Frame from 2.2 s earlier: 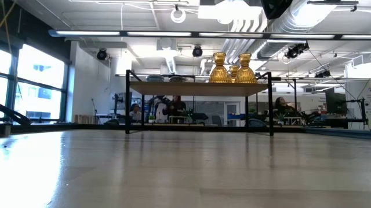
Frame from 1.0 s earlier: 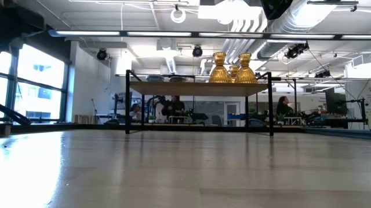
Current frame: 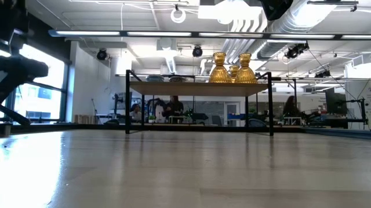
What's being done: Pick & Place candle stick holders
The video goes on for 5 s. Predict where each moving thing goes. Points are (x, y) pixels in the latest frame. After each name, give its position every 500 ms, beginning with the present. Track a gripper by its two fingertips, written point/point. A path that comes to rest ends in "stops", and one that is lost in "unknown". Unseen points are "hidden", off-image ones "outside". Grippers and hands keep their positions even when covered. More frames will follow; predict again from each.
pink glass candle holder: hidden hidden hidden hidden hidden hidden (1, 103) hidden hidden hidden (156, 29)
robot's left gripper: outside outside outside outside outside outside (25, 102)/outside outside outside outside (162, 40)/(168, 36)

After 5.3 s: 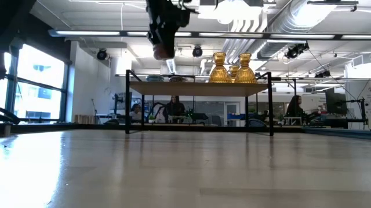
pink glass candle holder: (163, 51) (165, 58) (167, 64) (169, 70) (169, 75) stops
robot's left gripper: (165, 60)/(171, 57) (169, 69)/(175, 66) (170, 68)/(177, 65) (171, 78)/(178, 75) (171, 84)/(176, 82) (169, 84)/(175, 82) (168, 84)/(174, 83) (165, 85)/(169, 83) (166, 84)/(170, 83) (167, 79)/(173, 77) (174, 71)/(180, 68)

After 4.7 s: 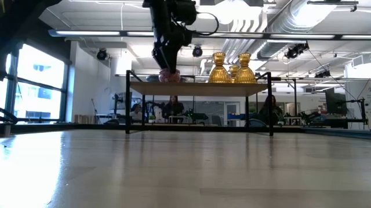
robot's left gripper: (168, 76)/(173, 73) (177, 67)/(183, 64) (184, 10)/outside outside outside outside outside outside outside outside outside

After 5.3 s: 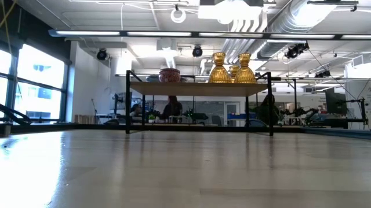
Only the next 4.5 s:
robot's left gripper: outside outside outside outside (20, 6)/(10, 1) (21, 16)/(12, 11) (18, 15)/(8, 9) stops
robot's right gripper: outside outside outside outside outside (298, 9)/(296, 10) (271, 44)/(270, 44) (287, 35)/(286, 36) (298, 29)/(297, 30) (304, 34)/(303, 34)

